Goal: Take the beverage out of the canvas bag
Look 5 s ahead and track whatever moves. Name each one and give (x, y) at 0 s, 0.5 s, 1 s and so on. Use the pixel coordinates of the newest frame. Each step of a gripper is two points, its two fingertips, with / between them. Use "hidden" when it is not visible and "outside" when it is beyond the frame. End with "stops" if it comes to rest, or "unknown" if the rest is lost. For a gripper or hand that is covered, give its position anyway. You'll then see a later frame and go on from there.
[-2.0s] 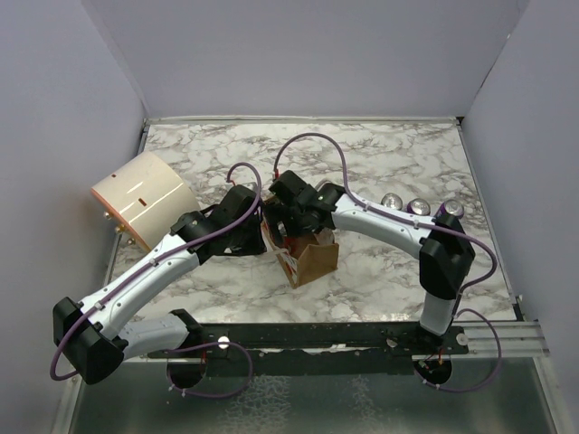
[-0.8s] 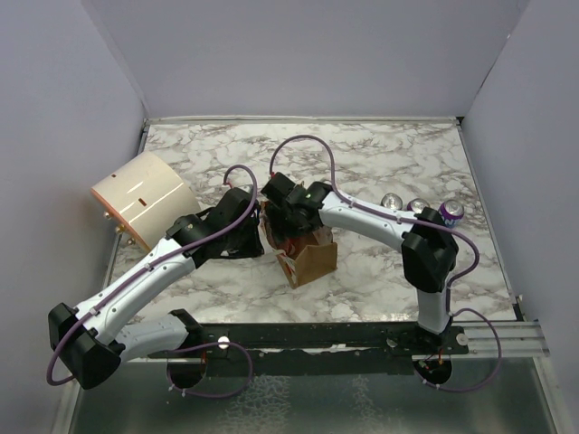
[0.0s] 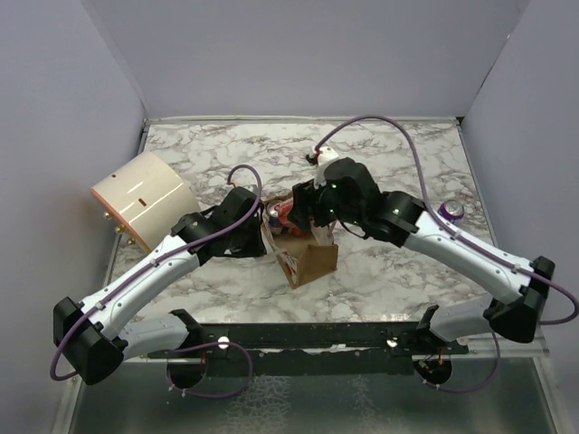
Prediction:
red cola can: (292, 214) (327, 160) hidden (374, 171) (376, 182) (378, 186) (382, 186) (382, 186) (382, 186) (382, 186) hidden
robot's right gripper: (290, 215)/(310, 204) (312, 169)/(337, 156) (355, 115)/(386, 113) (362, 150)/(386, 149) (366, 182)/(387, 182) (368, 187)/(389, 188) (372, 188)/(393, 190) (369, 185)/(398, 187) (370, 158)/(402, 160) (317, 167)/(335, 152) (283, 211)/(299, 193)

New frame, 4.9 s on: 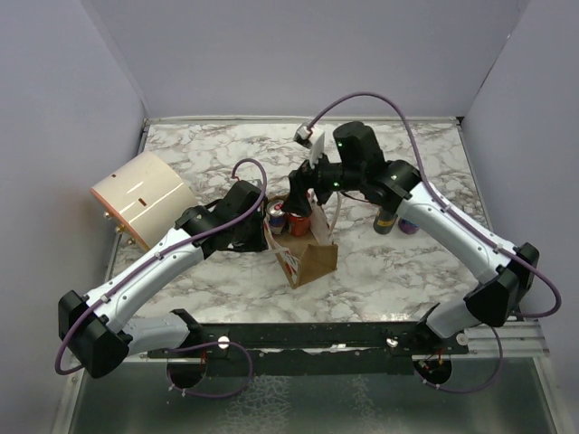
red cola can: (299, 218) (299, 218) (299, 218) (299, 218) (300, 217) (301, 219) (301, 223) (301, 227) (296, 215) (288, 206) (308, 179)
robot's right gripper: (283, 207)/(299, 186) (292, 223)/(307, 205) (296, 228)/(313, 207) (292, 228)/(310, 205) (290, 226)/(307, 203) (288, 224)/(304, 203) (290, 224)/(303, 207) (293, 227)/(308, 212) (289, 219)/(305, 205) (279, 202)/(297, 190) (289, 182)/(309, 171)

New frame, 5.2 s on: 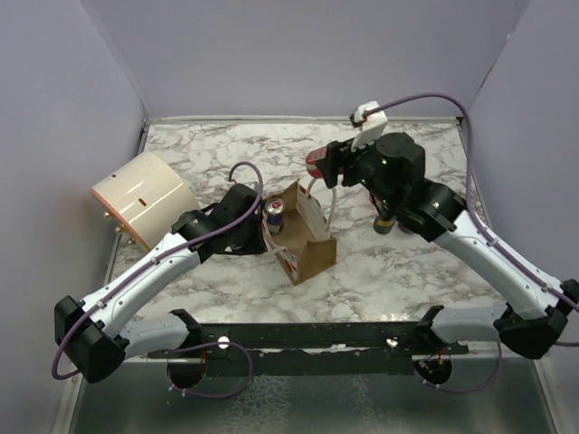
red cola can: (323, 162) hidden hidden hidden (412, 186) (410, 189) (410, 189) (410, 189) (410, 189) (410, 189) hidden
robot's right gripper: (318, 160)/(343, 149) (369, 150)/(398, 147) (419, 135)/(444, 140) (415, 163)/(437, 170) (408, 182)/(428, 189) (404, 184)/(424, 191) (404, 184)/(424, 191) (401, 175)/(429, 184) (395, 148)/(425, 157) (320, 169)/(338, 164) (267, 212)/(284, 203)

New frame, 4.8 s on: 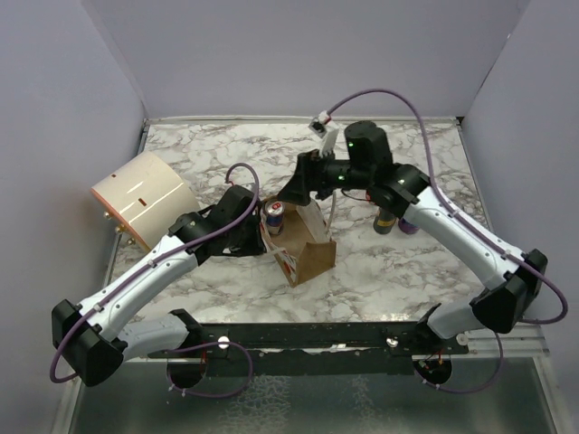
blue and silver can: (274, 217) (273, 219) (273, 219) (272, 219) (272, 217) (274, 215) (289, 213) (320, 170) hidden hidden hidden
robot's right gripper: (279, 196)/(295, 187) (274, 219)/(292, 209) (271, 227)/(290, 215) (261, 219)/(280, 207) (261, 219)/(278, 207) (267, 217)/(280, 208) (278, 206)/(292, 197) (309, 177)/(327, 167) (367, 119)/(389, 115) (447, 129)/(465, 135) (441, 164)/(457, 171)

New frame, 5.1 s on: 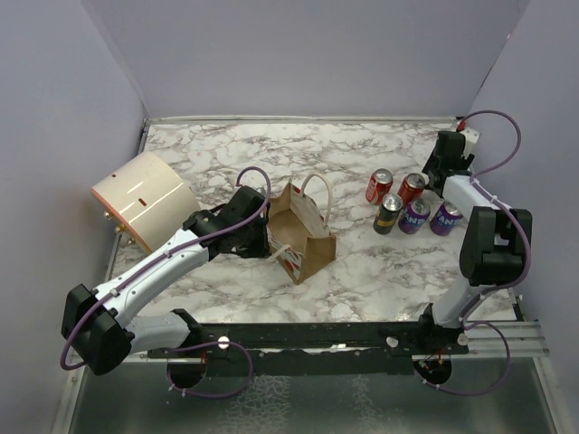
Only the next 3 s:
robot's left gripper: (270, 254)/(271, 254) (270, 255)/(272, 255) (268, 255)/(274, 255) (258, 255)/(284, 253) (253, 237)/(286, 234) (235, 184)/(270, 177) (183, 166)/(221, 154)
robot's right gripper: (437, 168)/(452, 175) (439, 179)/(453, 188) (432, 175)/(456, 189) (429, 166)/(458, 182) (373, 169)/(401, 174) (404, 169)/(437, 169) (439, 174)/(471, 181)

